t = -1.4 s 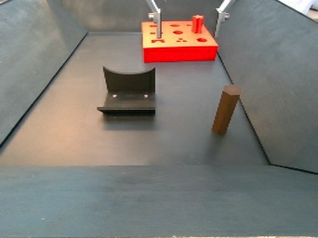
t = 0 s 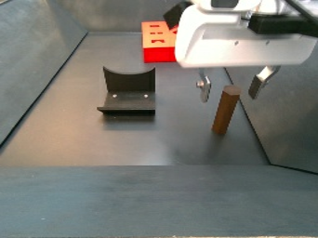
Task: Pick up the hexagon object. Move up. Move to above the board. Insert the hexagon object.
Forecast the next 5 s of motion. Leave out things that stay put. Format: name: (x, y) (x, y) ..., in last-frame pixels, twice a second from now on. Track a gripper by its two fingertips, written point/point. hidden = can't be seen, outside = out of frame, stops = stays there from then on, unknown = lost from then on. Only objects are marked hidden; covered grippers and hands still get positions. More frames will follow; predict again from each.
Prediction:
brown hexagonal peg: (226, 109) (223, 109) (224, 110) (225, 110) (229, 93) (238, 72) (252, 41) (263, 8) (238, 10) (212, 0) hidden
gripper: (207, 100)/(249, 97) (216, 105)/(234, 104) (216, 105)/(234, 103) (218, 105)/(236, 104) (221, 88)/(240, 87) (229, 66)/(251, 66) (241, 33)/(267, 33) outside outside outside outside

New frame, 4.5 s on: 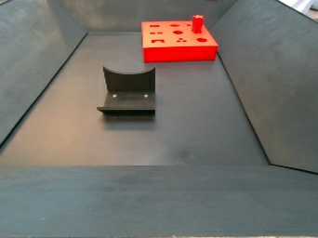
brown hexagonal peg: (212, 0) hidden hidden hidden hidden (202, 10) (207, 15) (205, 19) (205, 24) (208, 27) (207, 29)
gripper: outside outside outside outside outside outside (201, 10)/(214, 10) (200, 11)/(213, 11) (202, 18)/(215, 18) (201, 25)/(213, 25) (201, 27)/(213, 28)

